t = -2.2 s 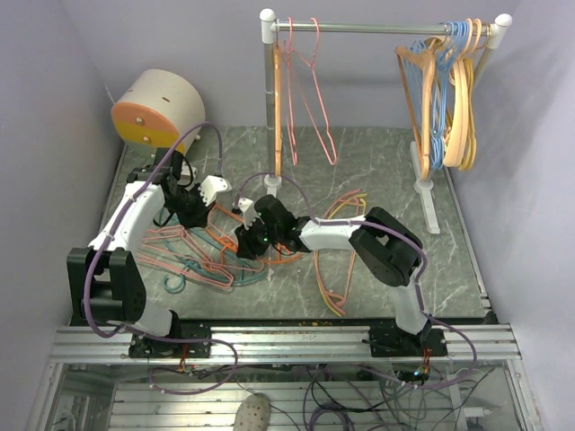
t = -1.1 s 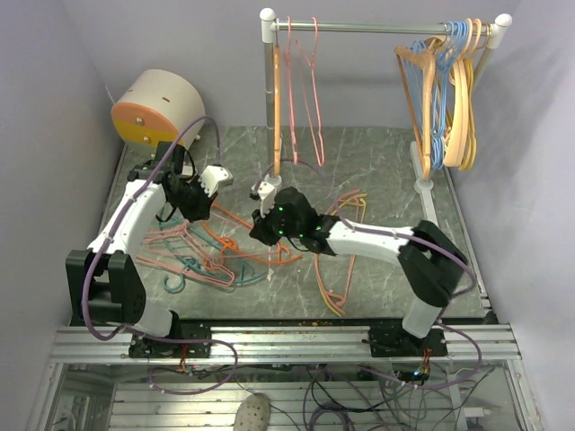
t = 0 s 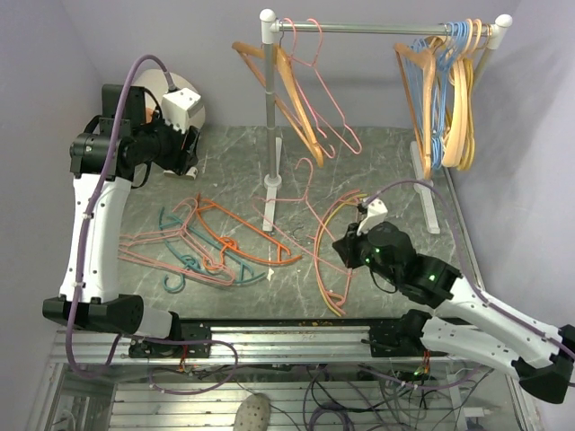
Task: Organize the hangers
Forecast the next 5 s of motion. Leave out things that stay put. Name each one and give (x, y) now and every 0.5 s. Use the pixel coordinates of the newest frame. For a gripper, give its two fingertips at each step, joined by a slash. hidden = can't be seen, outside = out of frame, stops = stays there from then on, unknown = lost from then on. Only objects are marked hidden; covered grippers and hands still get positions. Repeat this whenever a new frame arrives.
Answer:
pink wire hanger: (305, 216) (338, 215) (354, 206) (359, 138) (361, 68) (347, 70) (320, 92) (310, 98) (303, 94) stops
wooden hanger: (282, 92) (286, 97) (287, 101) (286, 104) (283, 106) (281, 105) (285, 104) (285, 105) (277, 105) stops
pink wire hanger: (300, 91) (297, 92) (293, 93) (291, 94) (289, 94) (292, 93) (295, 93) (294, 94) (288, 94) (283, 92) (283, 92)
pink wire hanger: (322, 90) (326, 88) (315, 94) (313, 94) (314, 94) (307, 94) (307, 94) (306, 96) (300, 93) (293, 90) (295, 91)
robot's left gripper: (182, 149)/(199, 161) (178, 148)/(196, 161) (176, 152)/(194, 164) (177, 156)/(195, 168) (176, 165)/(195, 176) (177, 169)/(195, 180) (180, 183)/(197, 195) (184, 208)/(196, 220) (185, 208)/(195, 216) (196, 204)/(205, 210) (198, 207)/(207, 213)
robot's right gripper: (334, 243)/(336, 243) (362, 241)/(363, 241) (365, 229)/(367, 230) (368, 162)/(370, 162) (369, 116)/(371, 116) (351, 101)/(353, 100) (326, 119)/(328, 119) (308, 133)/(324, 129) (336, 159)/(369, 153) (337, 170)/(369, 164) (337, 170)/(369, 164)

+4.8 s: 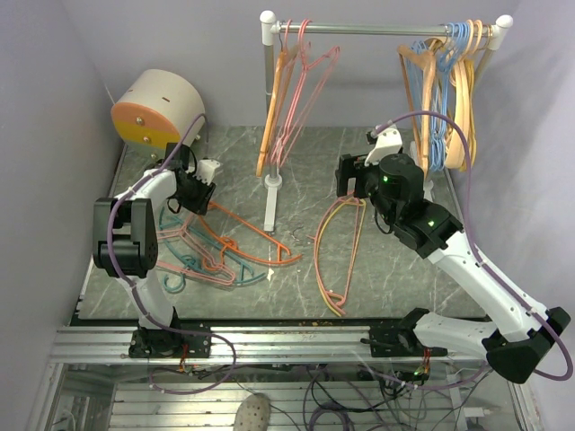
pink wire hanger: (304, 92) (292, 90) (303, 95) (300, 95) (301, 95) (308, 96) (310, 97) stops
pink wire hanger: (180, 250) (181, 247) (181, 245) (181, 245) (181, 245) (181, 245) (171, 242) (160, 227) (175, 216) (190, 207) (206, 226)
wooden hanger: (275, 104) (271, 103) (272, 103) (276, 105) (282, 106) (288, 104) (286, 103) stops
pink wire hanger: (284, 92) (282, 92) (282, 92) (285, 94) (289, 94) (295, 94) stops
pink wire hanger: (299, 92) (289, 90) (300, 95) (296, 95) (299, 95) (305, 96) (308, 97) stops
robot's left gripper: (199, 208)/(207, 214) (196, 207)/(206, 213) (195, 201)/(206, 208) (194, 199)/(205, 206) (191, 202)/(202, 209) (191, 207)/(201, 213) (196, 209)/(196, 209) (187, 176)/(187, 176) (200, 161)/(200, 161) (213, 152)/(213, 152) (212, 155)/(213, 155)
robot's right gripper: (337, 170)/(369, 165) (335, 172)/(367, 167) (333, 177)/(364, 171) (332, 179)/(363, 172) (332, 180)/(363, 173) (331, 180)/(362, 174) (331, 181)/(362, 174) (299, 218)/(321, 205) (269, 249)/(280, 231) (225, 245)/(237, 228) (218, 239)/(219, 238)

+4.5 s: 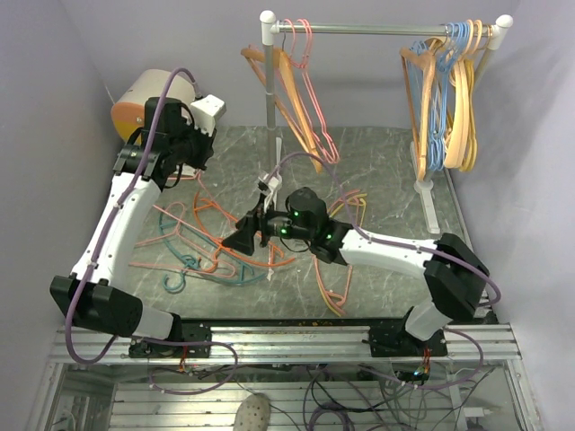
pink wire hanger: (314, 96) (314, 96) (313, 97) (312, 97) (310, 97) (309, 97) (310, 97) (308, 97) (305, 97) (288, 94) (287, 92)
pink wire hanger: (190, 207) (208, 228) (225, 249) (281, 233) (327, 207) (355, 158) (342, 103) (337, 79) (314, 94) (307, 92) (320, 92)
wooden hanger: (286, 98) (286, 99) (286, 100) (287, 101) (287, 103) (287, 104) (287, 105) (286, 105) (283, 106) (271, 105) (267, 95)
pink wire hanger: (296, 93) (297, 93) (297, 93) (295, 94) (294, 94) (293, 94) (293, 94) (292, 94) (291, 94) (282, 94) (281, 92)
pink wire hanger: (312, 96) (311, 96) (310, 97) (309, 97) (308, 97) (307, 97) (307, 97) (305, 97) (302, 97) (286, 94) (284, 92)
robot's left gripper: (214, 152)/(214, 152) (211, 154)/(215, 157) (161, 109)/(200, 135) (138, 126)/(180, 142) (134, 126)/(177, 143) (139, 131)/(180, 148) (137, 134)/(178, 150) (132, 134)/(173, 148) (138, 134)/(176, 148) (154, 160)/(186, 173) (158, 204)/(182, 213)
robot's right gripper: (223, 242)/(235, 226) (218, 240)/(219, 239) (250, 276)/(251, 275) (295, 276)/(296, 275) (326, 264)/(327, 264) (343, 199)/(345, 199) (349, 147)/(350, 147) (349, 123)/(350, 122) (319, 131)/(321, 130) (304, 142)/(334, 129) (341, 183)/(375, 180)

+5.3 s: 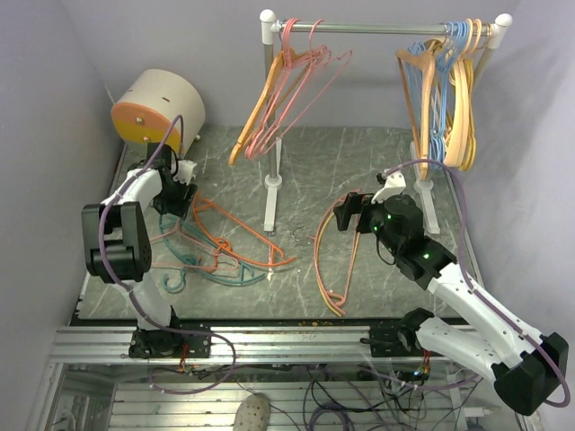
pink wire hanger: (287, 91) (288, 92) (288, 92) (287, 92) (286, 91) (288, 91) (286, 91) (286, 92) (289, 93) (294, 93) (299, 92)
pink wire hanger: (172, 245) (166, 244) (174, 239) (188, 233) (203, 229) (224, 226) (273, 228) (331, 184) (352, 100) (344, 61) (318, 84)
wooden hanger: (268, 97) (274, 104) (275, 105) (273, 104) (270, 102) (267, 97) (268, 98) (269, 102) (276, 105) (283, 105) (286, 101)
pink wire hanger: (281, 92) (283, 92) (283, 92) (283, 92) (281, 91) (281, 91) (280, 91) (281, 92) (284, 93) (291, 93) (294, 92)
pink wire hanger: (284, 91) (286, 92) (286, 92) (285, 92) (284, 91) (285, 91) (283, 91) (284, 92) (286, 93) (293, 93) (297, 92)
robot's left gripper: (168, 212)/(186, 219) (183, 211)/(183, 211) (200, 172)/(200, 172) (211, 177)/(211, 177) (207, 175)/(211, 178) (149, 113)/(190, 129) (100, 104)/(147, 113) (94, 113)/(141, 123) (115, 147)/(154, 159) (121, 149)/(159, 160) (125, 153)/(162, 164)
robot's right gripper: (335, 208)/(366, 205) (331, 206)/(361, 203) (283, 248)/(301, 236) (226, 252)/(239, 234) (220, 258)/(221, 257) (250, 268)/(251, 267) (287, 270)/(288, 269) (329, 225)/(331, 225) (355, 157)/(357, 157) (349, 112)/(351, 112) (324, 127)/(326, 126)

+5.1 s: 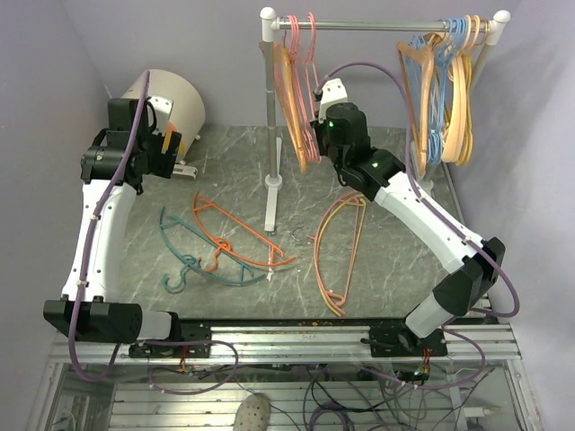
pink wire hanger: (299, 92) (297, 92) (291, 92) (286, 92) (286, 91) (288, 92) (289, 93) (291, 94) (297, 95) (302, 95) (304, 95)
pink wire hanger: (305, 92) (301, 92) (294, 92) (288, 92) (290, 91) (292, 92) (292, 93) (295, 94) (300, 95) (305, 95) (307, 95)
pink wire hanger: (314, 89) (306, 92) (321, 95) (328, 94) (324, 92) (306, 91) (325, 94) (314, 94) (317, 95) (320, 95) (324, 94)
orange plastic hanger: (237, 239) (237, 239) (237, 239) (237, 239) (237, 239) (237, 239) (237, 239) (237, 232) (242, 237) (246, 241) (248, 247)
wooden hanger: (287, 100) (284, 100) (275, 98) (267, 97) (269, 101) (271, 104) (273, 105) (280, 106) (284, 104) stops
pink wire hanger: (295, 92) (293, 92) (286, 92) (280, 92) (282, 91) (283, 92) (285, 93) (288, 94) (292, 95) (297, 95) (299, 95)
pink wire hanger: (297, 92) (296, 92) (289, 92) (283, 92) (284, 91) (286, 92) (288, 93) (289, 94) (295, 95) (300, 95) (302, 95)
robot's left gripper: (126, 154)/(163, 164) (127, 157)/(164, 166) (154, 174)/(185, 186) (192, 216)/(202, 241) (216, 216)/(209, 237) (216, 230)/(210, 243) (217, 232)/(213, 241) (215, 237)/(215, 237) (211, 237)/(211, 237) (215, 244)/(215, 244) (225, 249)/(225, 249)
robot's right gripper: (324, 130)/(326, 130) (309, 136)/(311, 136) (308, 153)/(342, 143) (334, 188)/(368, 185) (337, 201)/(370, 200) (337, 208)/(370, 207) (335, 210)/(367, 208) (326, 222)/(356, 217) (313, 234)/(339, 224) (288, 282)/(307, 251) (288, 260)/(297, 243)

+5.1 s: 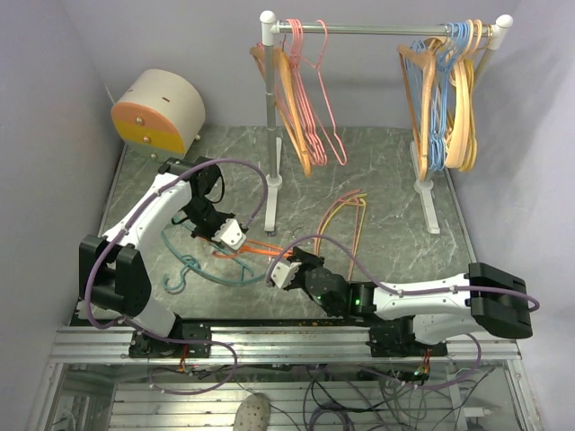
orange plastic hanger: (249, 249) (260, 234) (278, 237) (299, 236) (337, 215) (361, 175) (332, 111) (322, 90) (330, 83) (334, 75) (326, 61)
robot's left gripper: (225, 248)/(225, 248) (247, 188)/(235, 221) (194, 76)/(225, 109) (121, 81)/(168, 86) (89, 90)/(138, 87) (89, 94)/(138, 92) (86, 96)/(134, 94) (91, 99)/(137, 99) (97, 103)/(142, 103) stops
robot's right gripper: (291, 250)/(292, 247) (288, 260)/(289, 258) (297, 299)/(299, 297) (315, 289)/(318, 289) (346, 278)/(349, 279) (355, 215)/(358, 215) (338, 151)/(341, 150) (327, 128)/(330, 127) (328, 134)/(331, 134) (340, 127)/(343, 126) (334, 108)/(337, 108)

